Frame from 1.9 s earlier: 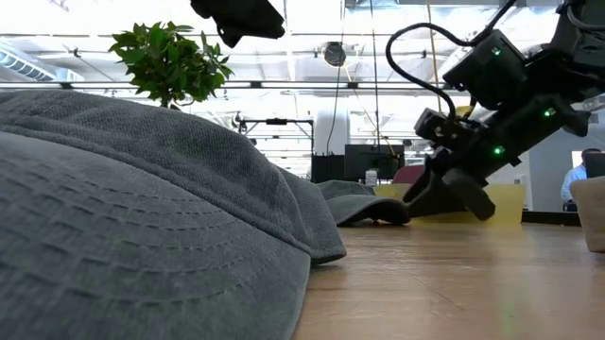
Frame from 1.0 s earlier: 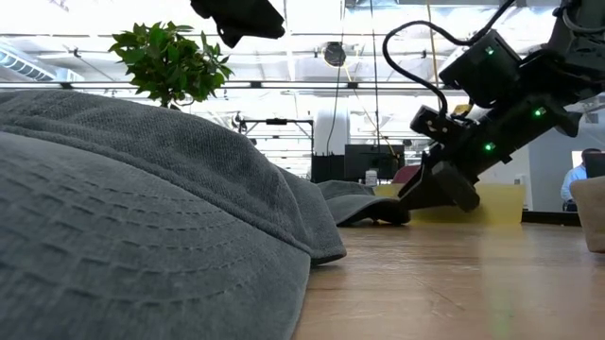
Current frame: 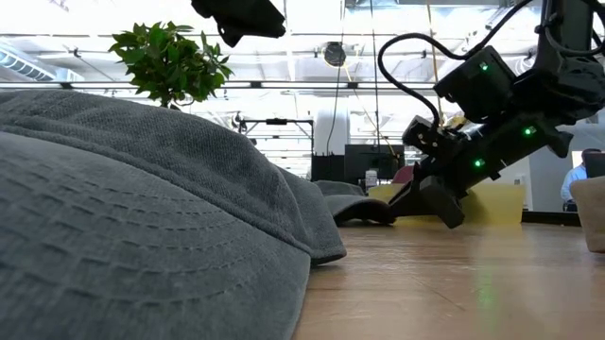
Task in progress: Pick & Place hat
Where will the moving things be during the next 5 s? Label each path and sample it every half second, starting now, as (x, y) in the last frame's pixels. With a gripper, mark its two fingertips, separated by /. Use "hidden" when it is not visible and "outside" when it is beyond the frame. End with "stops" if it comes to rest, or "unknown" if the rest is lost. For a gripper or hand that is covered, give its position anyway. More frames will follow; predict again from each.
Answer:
dark gray baseball cap: (337, 203) (330, 203) (322, 202) (318, 202) (316, 202) (311, 196) (305, 188) (293, 180) (271, 192) hidden hidden
robot's left gripper: (285, 33)/(283, 25) (285, 33)/(283, 25) (286, 33)/(283, 25) (286, 33)/(284, 25) (285, 33)/(283, 25) (285, 32)/(283, 25) (286, 33)/(283, 25) (281, 37)/(278, 29) (262, 31)/(256, 23) (238, 106)/(237, 102) (264, 123)/(265, 119)
robot's right gripper: (392, 212)/(394, 208) (386, 208)/(388, 202) (384, 216)/(387, 205) (370, 210)/(375, 195) (369, 209)/(377, 197) (371, 206)/(374, 203) (365, 200)/(366, 200) (348, 175)/(348, 175) (329, 170)/(329, 168) (342, 181)/(344, 174) (361, 174)/(365, 166)

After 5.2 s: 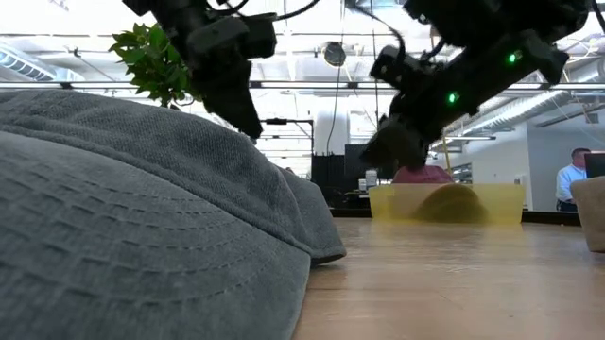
dark gray baseball cap: hidden hidden hidden hidden hidden hidden hidden hidden (273, 130) (184, 38) (85, 4)
robot's left gripper: (262, 136)/(263, 133) (267, 159)/(269, 158) (266, 162)/(277, 159) (249, 173)/(264, 170) (249, 176)/(261, 171) (249, 186)/(260, 183) (252, 185)/(259, 184) (267, 177)/(268, 177) (291, 111)/(291, 111) outside outside
robot's right gripper: (368, 157)/(373, 150) (403, 108)/(408, 106) (410, 98)/(416, 97) (412, 106)/(417, 105) stops

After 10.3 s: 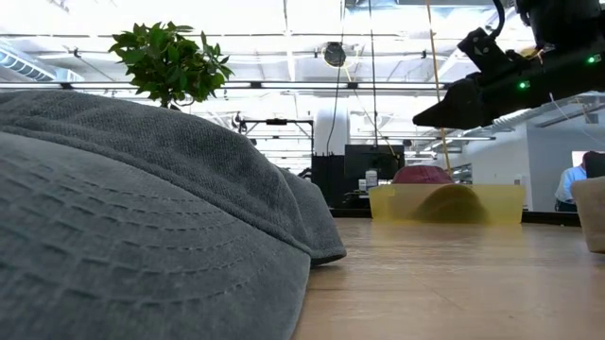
gray baseball cap with stitched brim: (151, 217) (151, 217) (151, 217) (151, 217) (151, 217) (151, 217) (151, 217) (152, 218) (152, 221) (153, 223) (162, 142)
robot's left gripper: outside outside outside outside outside outside (202, 57)/outside (127, 64)/outside (133, 171)/(76, 130) (127, 164)/(86, 137) (130, 140)/(121, 133)

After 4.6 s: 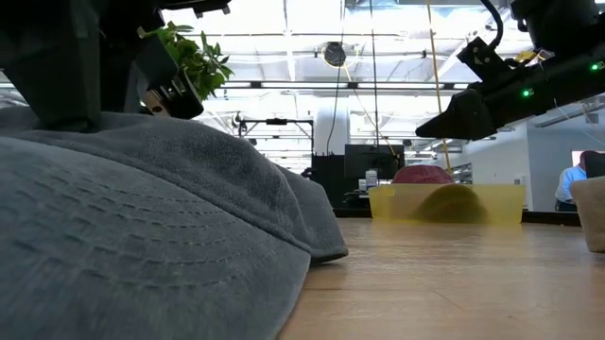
gray baseball cap with stitched brim: (153, 224) (164, 122) (161, 13) hidden hidden hidden hidden hidden hidden hidden hidden
robot's left gripper: (120, 160)/(94, 143) (142, 106)/(138, 103) outside outside outside outside outside outside outside outside outside

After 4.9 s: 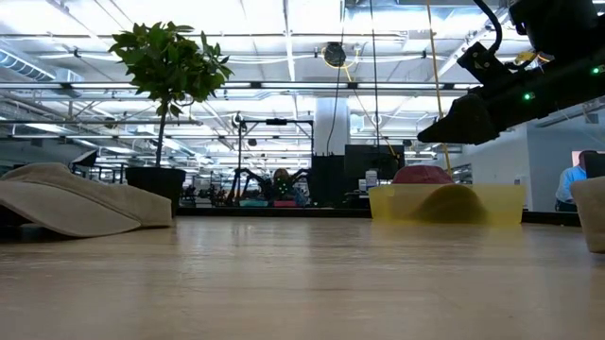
robot's right gripper: (420, 136)/(424, 134) (420, 136)/(424, 134) (420, 136)/(424, 134) (417, 137)/(422, 134) (405, 132)/(409, 130) (406, 144)/(409, 141) (406, 144)/(409, 141) (409, 155)/(411, 154) (411, 158)/(412, 158) stops

